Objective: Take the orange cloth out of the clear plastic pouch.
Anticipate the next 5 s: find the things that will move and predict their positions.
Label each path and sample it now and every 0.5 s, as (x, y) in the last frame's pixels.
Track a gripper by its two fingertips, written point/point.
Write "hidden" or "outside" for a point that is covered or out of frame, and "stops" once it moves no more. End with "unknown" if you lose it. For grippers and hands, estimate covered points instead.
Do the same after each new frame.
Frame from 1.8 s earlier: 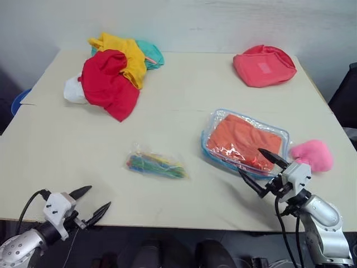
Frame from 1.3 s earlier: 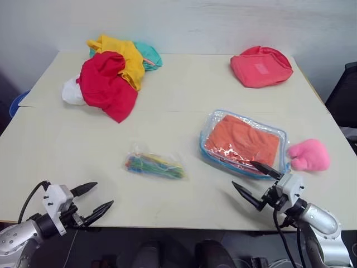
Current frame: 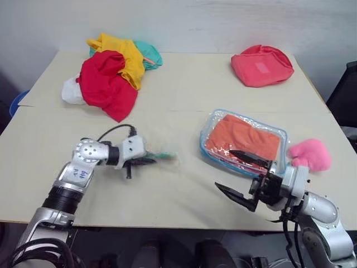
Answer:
plastic bag of colorful sticks: (152, 157) (55, 149) (48, 154) (48, 154) (46, 155) (49, 153) (47, 154) (48, 154) (54, 151) stops
clear plastic pouch with blue trim: (245, 144) (255, 147) (245, 143) (245, 142) (183, 141) (185, 132) (184, 132) (185, 132) (188, 134) stops
orange cloth: (243, 142) (254, 145) (244, 142) (243, 141) (182, 140) (184, 132) (183, 131) (184, 131) (187, 133) stops
pink plush keychain: (311, 155) (323, 163) (312, 156) (311, 155) (276, 159) (273, 162) (271, 162) (253, 170) (212, 178) (204, 181) (207, 182)
left gripper: (156, 159)/(157, 162) (60, 137)/(63, 140) (131, 156)/(132, 186) (144, 176)/(141, 209) (134, 177)/(138, 207) (134, 171)/(139, 200) (150, 166)/(154, 196) (150, 162)/(156, 191) (149, 157)/(156, 185) (181, 163)/(186, 190) (199, 171)/(203, 190)
right gripper: (229, 151)/(214, 182) (210, 152)/(199, 180) (247, 154)/(231, 175) (235, 160)/(234, 166) (187, 160)/(189, 163) (182, 152)/(181, 169) (252, 156)/(246, 175) (268, 167)/(262, 178) (222, 174)/(219, 185) (234, 178)/(235, 201) (233, 160)/(236, 186)

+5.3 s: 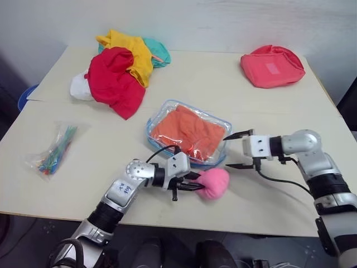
clear plastic pouch with blue trim: (189, 134) (188, 133) (193, 134) (203, 137) (206, 139) (212, 140) (213, 139) (214, 138) (215, 137) stops
orange cloth: (188, 133) (187, 133) (192, 134) (201, 136) (205, 138) (209, 139) (210, 138) (211, 137) (213, 136) stops
pink plush keychain: (210, 183) (198, 181) (171, 163) (139, 134) (134, 131) (148, 137) (146, 135) (150, 140) (153, 145) (156, 149) (157, 150)
left gripper: (201, 175)/(205, 186) (190, 178)/(192, 183) (164, 162)/(166, 166) (133, 136)/(136, 139) (121, 129)/(128, 140) (163, 129)/(161, 155) (185, 127)/(181, 148) (189, 131)/(187, 145) (194, 134)/(194, 143) (198, 138)/(200, 141) (198, 138)/(200, 142)
right gripper: (223, 140)/(225, 165) (217, 152)/(220, 161) (223, 158)/(225, 160) (232, 161)/(234, 164) (244, 160)/(244, 180) (241, 156)/(233, 187) (239, 163)/(227, 191) (227, 158)/(215, 180) (214, 153)/(204, 169) (205, 149)/(195, 159) (208, 146)/(199, 155)

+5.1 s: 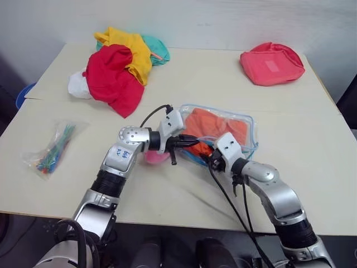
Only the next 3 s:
clear plastic pouch with blue trim: (216, 136) (216, 136) (216, 135) (215, 135) (216, 136) (216, 142) (203, 136)
orange cloth: (214, 135) (214, 135) (213, 134) (213, 135) (213, 151) (228, 178) (297, 121)
pink plush keychain: (157, 151) (157, 151) (157, 151) (157, 151) (157, 151) (155, 151) (146, 148)
left gripper: (198, 138)/(200, 142) (198, 138)/(199, 142) (198, 138)/(200, 141) (198, 137)/(200, 140) (196, 136)/(198, 139) (190, 136)/(191, 139) (178, 131)/(180, 134)
right gripper: (209, 145)/(200, 155) (207, 147)/(202, 154) (204, 145)/(201, 151) (205, 145)/(203, 149) (220, 160)/(215, 165) (247, 180)/(242, 187) (323, 103)/(321, 107)

